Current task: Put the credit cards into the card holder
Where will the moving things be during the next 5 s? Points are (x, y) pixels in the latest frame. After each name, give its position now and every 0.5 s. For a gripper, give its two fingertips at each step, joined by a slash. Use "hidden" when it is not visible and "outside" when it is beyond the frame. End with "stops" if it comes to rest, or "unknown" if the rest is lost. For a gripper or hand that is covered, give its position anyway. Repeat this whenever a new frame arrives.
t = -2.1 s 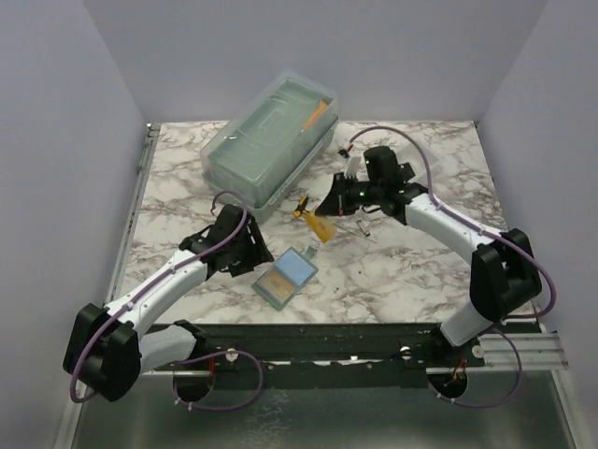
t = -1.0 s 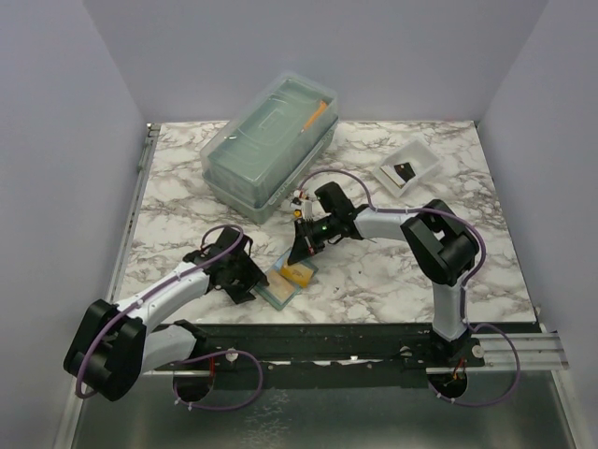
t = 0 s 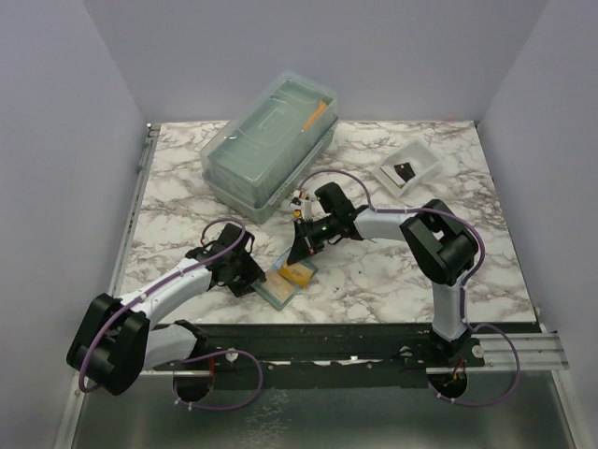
gold credit card: (296, 274) (296, 274) (297, 274) (302, 272) (305, 268) (306, 257) (308, 237) (309, 232) (311, 237) (313, 240) (311, 249)
robot's left gripper: (252, 288)/(263, 278) (252, 288)/(263, 278) (252, 288)/(263, 278) (254, 275)/(264, 267) (243, 275)/(258, 266) (272, 259)/(289, 249) (292, 257)/(301, 249) (297, 244)/(301, 240) (301, 234)/(303, 231) (305, 235)/(305, 235) (304, 246)/(304, 246)
robot's right gripper: (288, 263)/(288, 263) (288, 265)/(288, 265) (285, 264)/(285, 264) (289, 272)/(289, 272) (291, 259)/(291, 259) (296, 245)/(296, 245) (301, 219)/(301, 219) (300, 211)/(300, 211) (301, 216)/(301, 216) (304, 225)/(309, 227) (317, 266)/(317, 264)

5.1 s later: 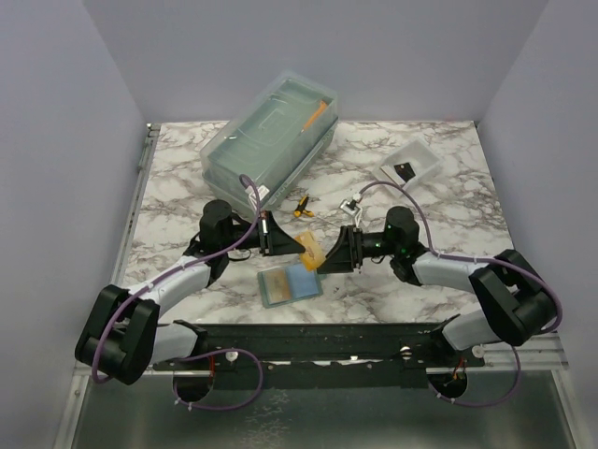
gold credit card: (310, 251) (309, 257) (308, 263) (302, 270) (300, 277) (302, 284) (301, 288) (300, 289) stops
robot's left gripper: (304, 247)/(304, 247) (304, 254)/(304, 254) (295, 256)/(301, 253) (250, 283)/(264, 272) (251, 291)/(267, 279) (255, 290)/(269, 279) stops
robot's right gripper: (318, 269)/(317, 267) (317, 267)/(317, 266) (313, 263)/(313, 263) (304, 271)/(304, 271) (308, 283)/(308, 283) (308, 290)/(308, 290) (307, 288)/(307, 288) (305, 290)/(305, 290) (306, 291)/(306, 291) (305, 288)/(305, 288) (301, 291)/(301, 291)

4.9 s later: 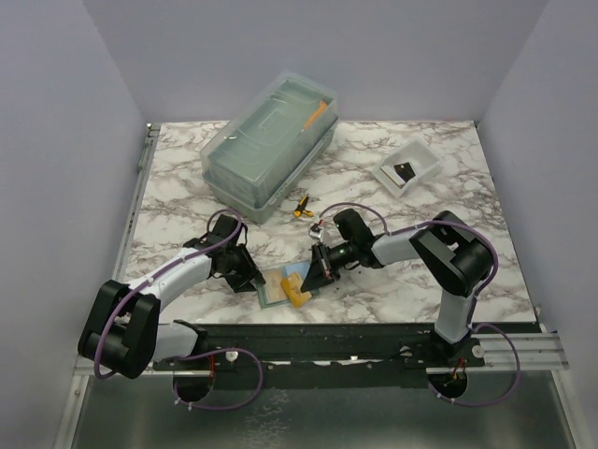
gold credit card: (296, 290) (298, 294) (298, 293) (296, 290) (292, 286) (288, 282) (286, 279) stops
robot's right gripper: (302, 290)/(302, 290) (305, 294)/(305, 294) (305, 294)/(305, 294) (303, 291)/(303, 291) (299, 286)/(299, 286) (295, 282)/(295, 282) (293, 279)/(293, 279) (291, 279)/(291, 279) (290, 279)/(291, 279) (289, 275)/(296, 275) (288, 279)/(290, 278)

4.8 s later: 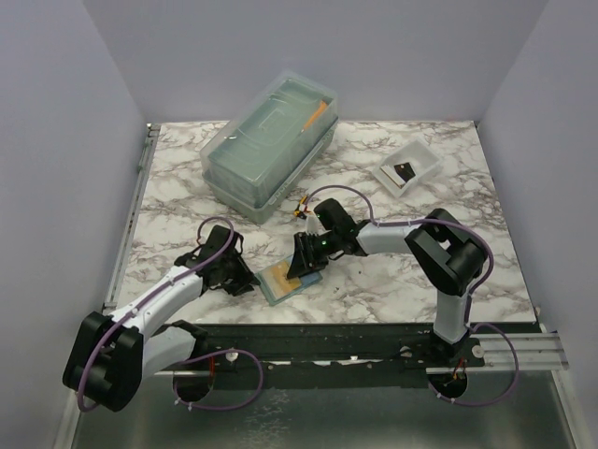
robot's left gripper: (253, 287)/(259, 282) (258, 283)/(262, 280) (258, 282)/(262, 279) (259, 284)/(263, 281) (243, 266)/(261, 252) (271, 213)/(292, 214) (288, 233)/(309, 241) stops
robot's right gripper: (289, 276)/(295, 276) (283, 282)/(285, 282) (282, 283)/(289, 282) (280, 290)/(287, 289) (306, 238)/(321, 237) (380, 153)/(406, 157) (381, 164)/(403, 162) (376, 179)/(395, 178) (377, 179)/(391, 178) (379, 173)/(392, 172) (378, 174)/(394, 173)

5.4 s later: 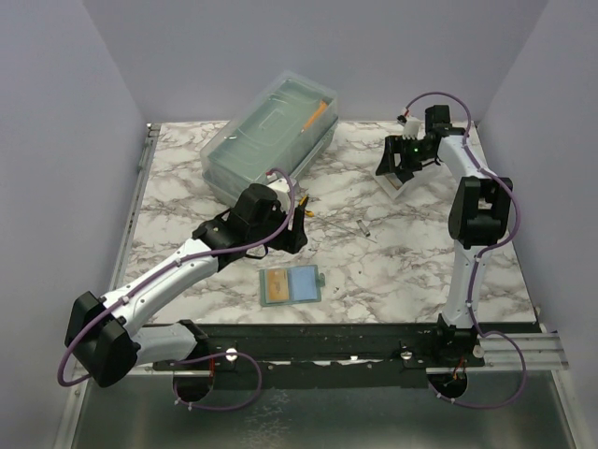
robot's right gripper: (377, 174)/(394, 173) (381, 174)/(388, 174) (377, 177)/(395, 176) (376, 180)/(396, 177) (375, 174)/(399, 171) (372, 180)/(394, 178) (378, 175)/(385, 174) (380, 177)/(395, 174) (397, 175)/(406, 173) (405, 170)/(412, 169) (396, 168)/(410, 165)

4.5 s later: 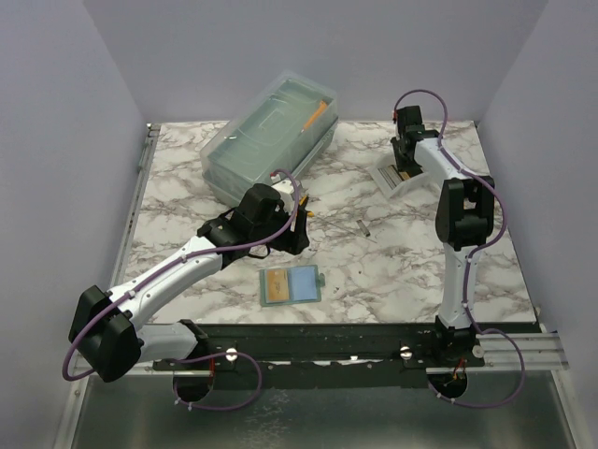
robot's right gripper: (406, 170)/(413, 168) (395, 168)/(410, 165) (382, 176)/(407, 170) (379, 176)/(398, 172) (381, 176)/(396, 175) (391, 168)/(416, 169) (389, 181)/(414, 183) (395, 179)/(404, 180) (394, 173)/(406, 175) (398, 171)/(405, 173) (398, 171)/(401, 171)

